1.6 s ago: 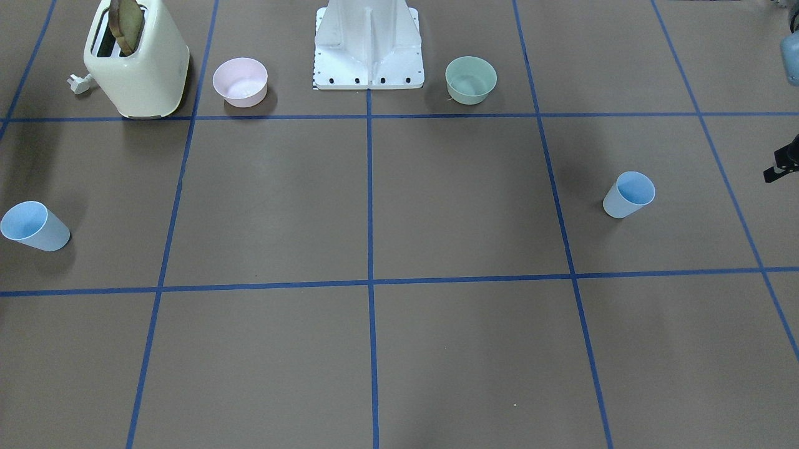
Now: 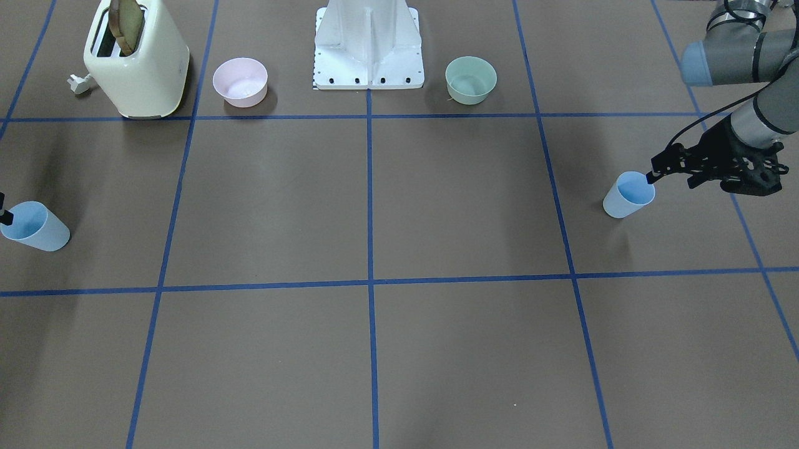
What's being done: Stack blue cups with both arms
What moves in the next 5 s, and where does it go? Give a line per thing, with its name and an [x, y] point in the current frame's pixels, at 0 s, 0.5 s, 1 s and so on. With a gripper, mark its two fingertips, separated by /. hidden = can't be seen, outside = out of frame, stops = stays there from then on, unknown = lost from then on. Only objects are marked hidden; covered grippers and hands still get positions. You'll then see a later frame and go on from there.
light blue cup: [628, 195] [628, 195] [627, 194] [617, 194] [578, 205] [527, 213] [462, 217] [405, 220] [385, 218] [370, 217] [371, 219]
robot's left gripper: [687, 186]/[648, 181] [667, 185]/[634, 180] [655, 189]/[633, 186] [640, 192]/[639, 192] [612, 204]/[611, 204] [541, 212]/[540, 212] [474, 220]/[473, 219] [422, 219]/[421, 219] [397, 214]/[396, 214] [391, 215]/[390, 214] [391, 215]/[388, 215]
robot's right gripper: [8, 222]/outside [7, 220]/outside [7, 220]/outside [7, 220]/outside [7, 219]/outside [6, 217]/outside [8, 215]/outside [16, 214]/outside [21, 216]/outside [24, 219]/outside [20, 227]/[7, 231]

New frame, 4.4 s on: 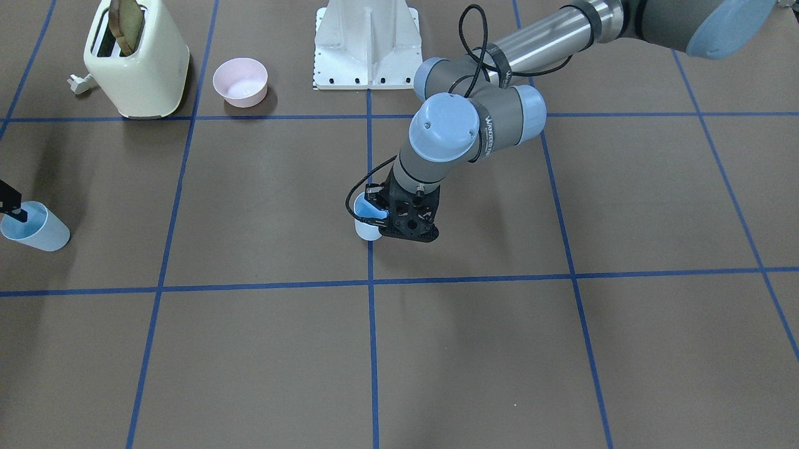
light blue cup: [36, 226] [39, 227] [41, 228] [45, 230] [54, 230] [63, 231] [125, 217] [221, 195] [297, 183] [336, 188] [372, 193]
robot's left gripper: [391, 214]/[390, 214] [391, 215]/[389, 215] [395, 217]/[378, 213] [415, 221]/[370, 210] [451, 225]/[405, 213] [534, 243]/[488, 230] [646, 257]/[595, 240] [723, 253]/[672, 235] [752, 242]/[703, 225] stops
robot's right gripper: [23, 218]/outside [21, 226]/[5, 231] [20, 230]/[12, 232] [21, 235]/[17, 236] [23, 238]/[20, 239] [30, 243]/[27, 244] [79, 222]/[75, 223] [202, 196]/[199, 196] [290, 182]/[287, 182] [330, 182]/[326, 182] [355, 196]/[351, 197]

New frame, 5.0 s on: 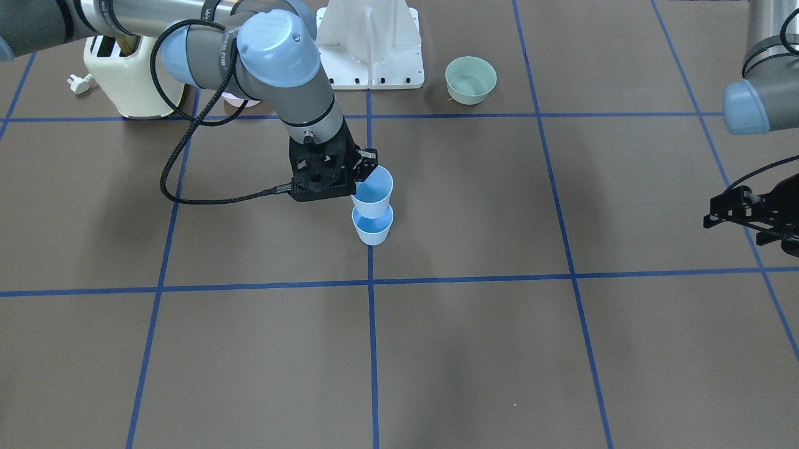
light blue cup: [372, 192] [375, 198] [377, 204] [379, 208] [377, 206] [375, 210] [373, 214] stops
robot's left gripper: [755, 240]/[706, 224] [755, 240]/[706, 224] [755, 240]/[706, 224] [755, 240]/[706, 223] [754, 240]/[706, 224] [754, 240]/[705, 224] [754, 240]/[705, 224] [756, 241]/[707, 225] [777, 241]/[726, 225] outside/[783, 207] outside
robot's right gripper: [354, 196]/[350, 197] [354, 202]/[350, 203] [358, 209]/[354, 209] [362, 211]/[357, 212] [360, 210]/[355, 210] [360, 209]/[354, 210] [362, 209]/[351, 210] [361, 207]/[325, 212] [237, 249]/[181, 258] [73, 275]/[6, 282] outside

